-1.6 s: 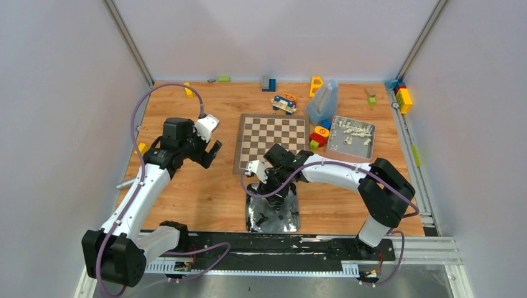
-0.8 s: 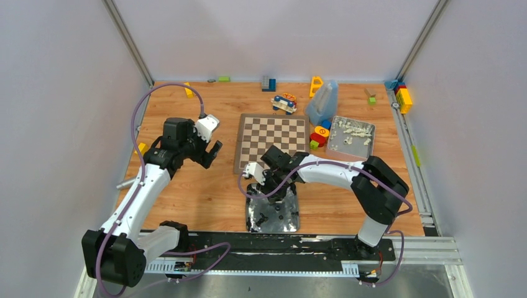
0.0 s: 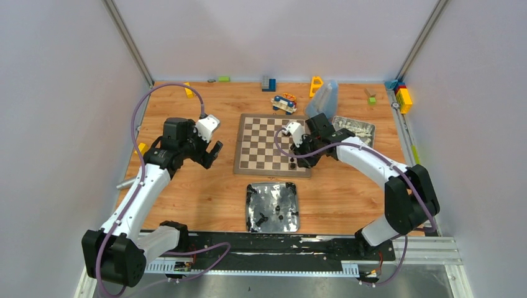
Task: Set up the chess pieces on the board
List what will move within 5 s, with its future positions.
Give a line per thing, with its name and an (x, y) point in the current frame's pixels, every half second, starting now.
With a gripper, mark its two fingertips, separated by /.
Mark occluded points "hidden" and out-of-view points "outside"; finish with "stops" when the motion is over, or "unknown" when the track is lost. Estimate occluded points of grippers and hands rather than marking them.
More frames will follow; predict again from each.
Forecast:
black chess rook: (278, 208) (278, 208) (278, 208) (278, 208) (278, 208) (278, 208) (276, 202) hidden hidden (245, 164) (245, 164)
robot's left gripper: (198, 141)/(217, 156) (199, 141)/(217, 156) (199, 142)/(217, 156) (199, 142)/(217, 156) (199, 142)/(217, 156) (199, 142)/(217, 156) (199, 142)/(217, 156) (187, 142)/(207, 153) (182, 140)/(203, 149) (179, 142)/(200, 150) (177, 142)/(198, 150)
robot's right gripper: (299, 166)/(300, 164) (301, 168)/(302, 167) (300, 168)/(302, 165) (296, 165)/(304, 154) (278, 204)/(280, 190) (276, 211)/(277, 202) (276, 207)/(277, 205) (257, 167)/(258, 164) (247, 160)/(248, 158) (244, 163)/(245, 161) (244, 166)/(245, 164)

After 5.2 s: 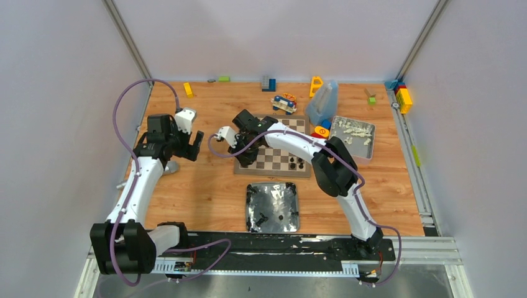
black chess pawn: (281, 217) (281, 217) (281, 217) (281, 217) (281, 217) (281, 217) hidden hidden (284, 159) stops
robot's right gripper: (244, 165)/(244, 163) (243, 168)/(246, 159) (257, 174)/(262, 157) (281, 214)/(283, 199) (279, 220)/(279, 208) (279, 216)/(279, 213) (278, 201)/(279, 199) (278, 155)/(279, 153) (282, 159)/(283, 157) (283, 159)/(284, 157) (278, 161)/(284, 149)

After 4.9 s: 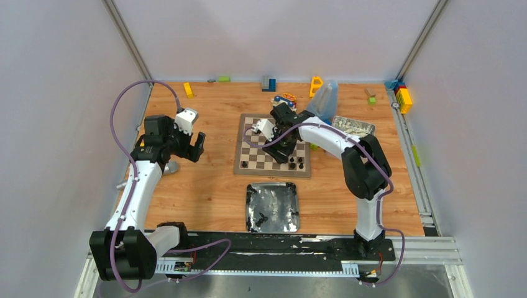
black chess pawn: (295, 213) (295, 213) (295, 213) (295, 212) (293, 207) hidden (267, 155) stops
robot's right gripper: (279, 162)/(285, 151) (281, 190)/(284, 175) (291, 213)/(292, 200) (293, 214)/(293, 205) (293, 212)/(293, 210) (275, 172)/(276, 170) (260, 152)/(260, 150) (261, 155)/(262, 153) (262, 158)/(264, 155) (263, 159)/(268, 152) (264, 164)/(269, 153)

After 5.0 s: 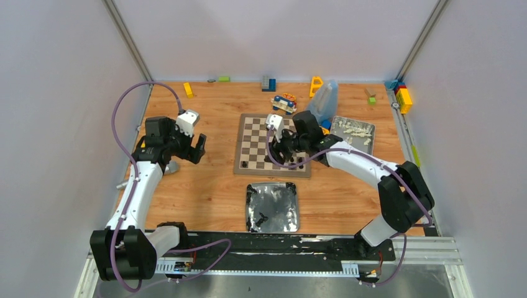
robot's right gripper: (265, 160)/(269, 149) (262, 190)/(264, 180) (260, 161)/(265, 151) (263, 162)/(268, 155) (265, 159)/(266, 157) (272, 156)/(273, 154) (275, 159)/(276, 157) (274, 162)/(278, 155) (266, 165)/(274, 150) (268, 216)/(270, 200) (266, 224)/(268, 210)

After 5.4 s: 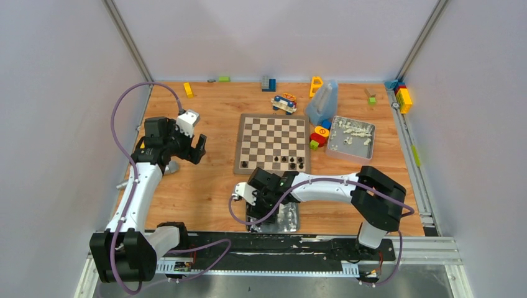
tall black chess piece: hidden hidden hidden (268, 176) (264, 170) (264, 168) (264, 167) (264, 165) (261, 153) (260, 158) (260, 161)
robot's left gripper: (185, 141)/(204, 151) (185, 141)/(204, 151) (186, 141)/(205, 152) (205, 146)/(218, 161) (252, 147)/(254, 167) (264, 158)/(263, 171) (266, 164)/(265, 169) (263, 165)/(263, 165) (260, 154)/(260, 154) (260, 159)/(260, 159) (259, 163)/(259, 163)
robot's right gripper: (264, 222)/(265, 211) (267, 216)/(268, 207) (268, 213)/(269, 209) (269, 187)/(270, 183) (265, 175)/(266, 171) (266, 171)/(267, 167) (266, 171)/(267, 167) (267, 171)/(271, 158) (292, 157)/(301, 142) (301, 160)/(311, 146) (301, 162)/(311, 148)

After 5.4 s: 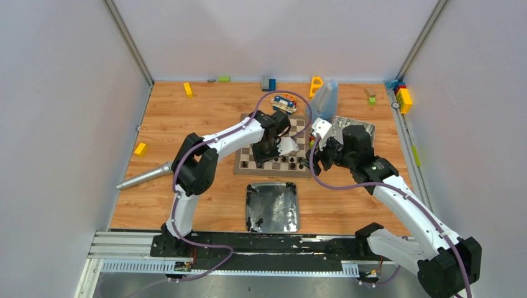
robot's left gripper: (259, 165)/(259, 165) (261, 163)/(261, 165) (260, 164)/(261, 166) (259, 159)/(262, 169) (247, 140)/(255, 160) (211, 127)/(226, 145) (206, 134)/(221, 151) (206, 135)/(221, 152) (209, 144)/(222, 161) (215, 149)/(226, 167) (211, 145)/(224, 164)
robot's right gripper: (301, 162)/(311, 148) (301, 162)/(311, 149) (301, 162)/(311, 149) (301, 163)/(311, 150) (294, 177)/(299, 162) (269, 217)/(267, 201) (261, 225)/(257, 211) (260, 224)/(257, 217) (264, 208)/(264, 205) (264, 211)/(264, 199) (257, 219)/(256, 207)

